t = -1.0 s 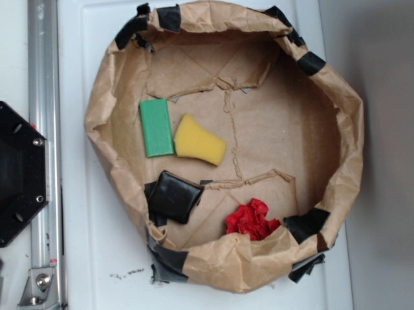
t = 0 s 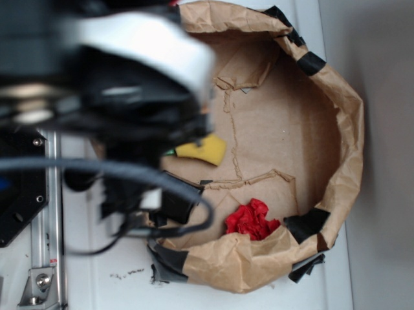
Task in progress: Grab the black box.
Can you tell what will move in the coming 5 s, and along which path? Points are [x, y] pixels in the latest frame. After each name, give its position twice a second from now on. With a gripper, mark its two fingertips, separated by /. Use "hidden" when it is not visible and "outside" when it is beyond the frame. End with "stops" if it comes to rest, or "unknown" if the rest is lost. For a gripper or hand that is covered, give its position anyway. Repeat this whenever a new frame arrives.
black box: [176, 197] [176, 197] [176, 197] [176, 197] [176, 197] hidden hidden hidden hidden hidden [170, 167]
yellow sponge: [198, 141] [198, 141] hidden hidden [198, 141] hidden hidden hidden hidden hidden [200, 104]
brown paper bag bin: [224, 146] [224, 146] [224, 146] [224, 146] [224, 146] [230, 147] [233, 145] [233, 146] [234, 148] [230, 143] [225, 148]
black robot gripper: [129, 97]/[191, 116] [170, 108]/[226, 124] [180, 121]/[232, 137] [187, 126]/[236, 141] [194, 130]/[241, 145] [178, 158]/[225, 167] [181, 163]/[226, 176] [190, 163]/[229, 181] [193, 168]/[229, 185] [189, 136]/[234, 148] [210, 65]/[272, 72]

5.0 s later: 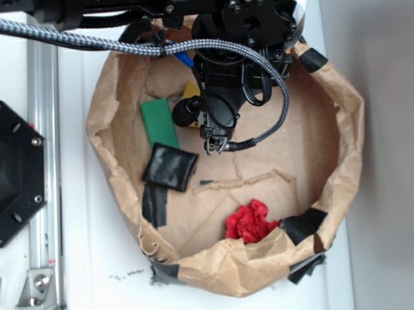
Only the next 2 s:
black robot gripper: [210, 65]/[272, 72] [183, 108]/[231, 128] [169, 141]/[213, 158] [178, 144]/[220, 158] [180, 145]/[221, 159]

